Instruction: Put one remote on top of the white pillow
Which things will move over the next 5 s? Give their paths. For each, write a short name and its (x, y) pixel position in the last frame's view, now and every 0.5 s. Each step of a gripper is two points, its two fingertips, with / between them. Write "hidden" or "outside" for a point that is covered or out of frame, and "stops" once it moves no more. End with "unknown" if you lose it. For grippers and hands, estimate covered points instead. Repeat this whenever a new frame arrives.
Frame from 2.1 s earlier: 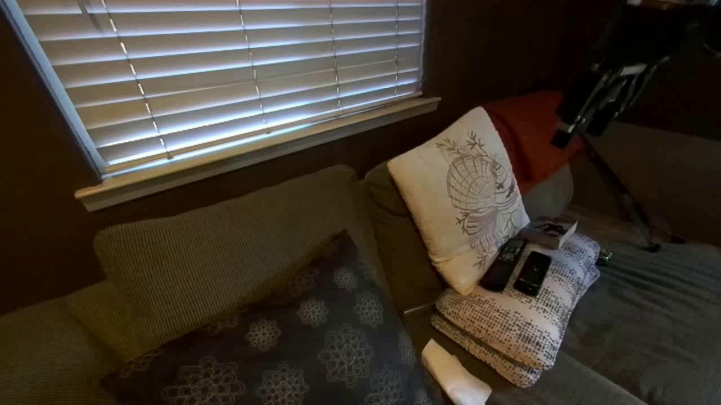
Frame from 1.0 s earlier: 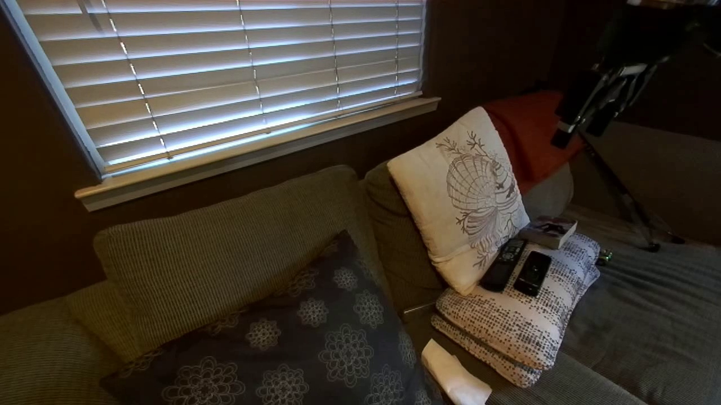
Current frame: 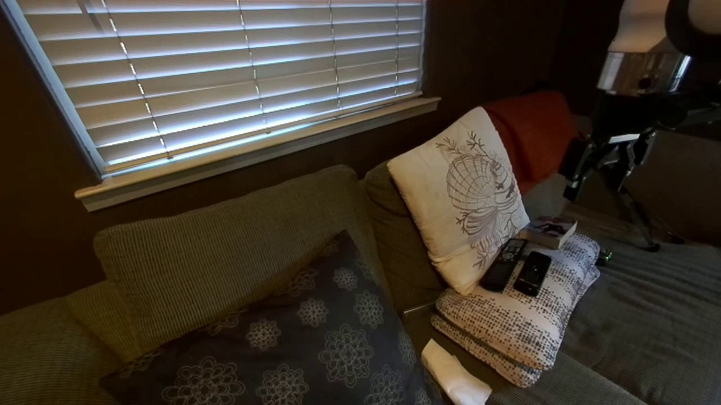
gripper: (610, 188)/(571, 197) (592, 199)/(553, 206) (586, 221)/(547, 226) (580, 231)/(542, 234) (580, 241)/(541, 241) (579, 250)/(540, 247) (581, 250)/(541, 247) (580, 261)/(540, 257) (566, 263)/(529, 259) (559, 268)/(522, 264) (557, 272)/(520, 269)

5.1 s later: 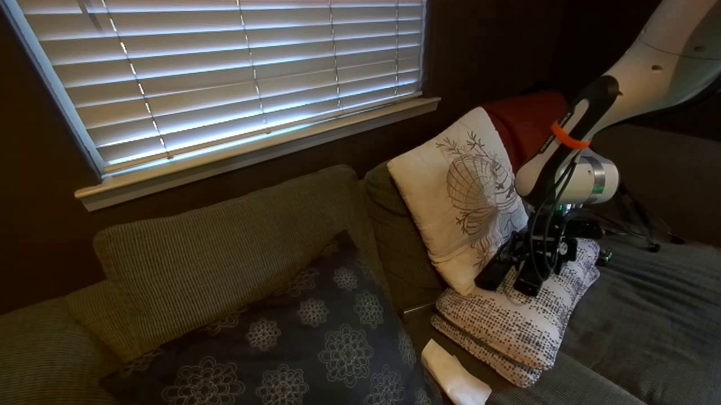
short black remote: (533, 273) (532, 275) (534, 277) (538, 274) (552, 260) (559, 228) (544, 187) (530, 161) (529, 160) (506, 138) (478, 110)
gripper: (556, 273)/(519, 269) (552, 278)/(519, 274) (546, 279)/(522, 276) (548, 276)/(524, 274) (563, 258)/(538, 259) (565, 219)/(542, 225) (546, 174)/(525, 184) (529, 148)/(507, 159) (530, 149)/(508, 160) (504, 119)/(485, 132) (476, 96)/(460, 111)

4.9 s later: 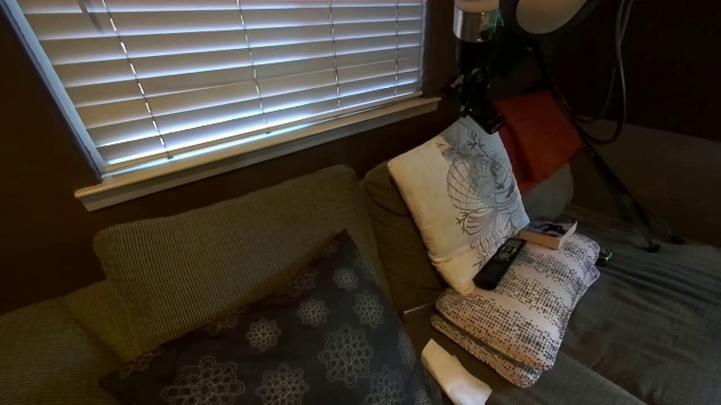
short black remote: (480, 113) (468, 97) (458, 104) (449, 114) (437, 129) (426, 140) (417, 145) (415, 149) stops
gripper: (479, 97)/(462, 113) (465, 82)/(451, 99) (452, 91)/(443, 108) (445, 107)/(437, 122) (434, 125)/(425, 138) (423, 131)/(413, 143) (417, 137)/(407, 149) (417, 144)/(407, 156) (420, 139)/(404, 157) (419, 137)/(403, 155) (417, 120)/(399, 136)

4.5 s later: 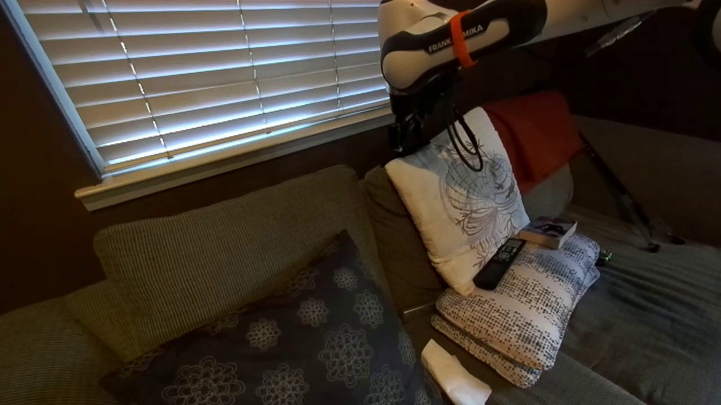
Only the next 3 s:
gripper: (418, 136)/(403, 155) (418, 119)/(399, 135) (425, 106)/(404, 120) (438, 102)/(415, 115) (455, 100)/(432, 114) (473, 104)/(449, 117) (497, 108)/(472, 121)

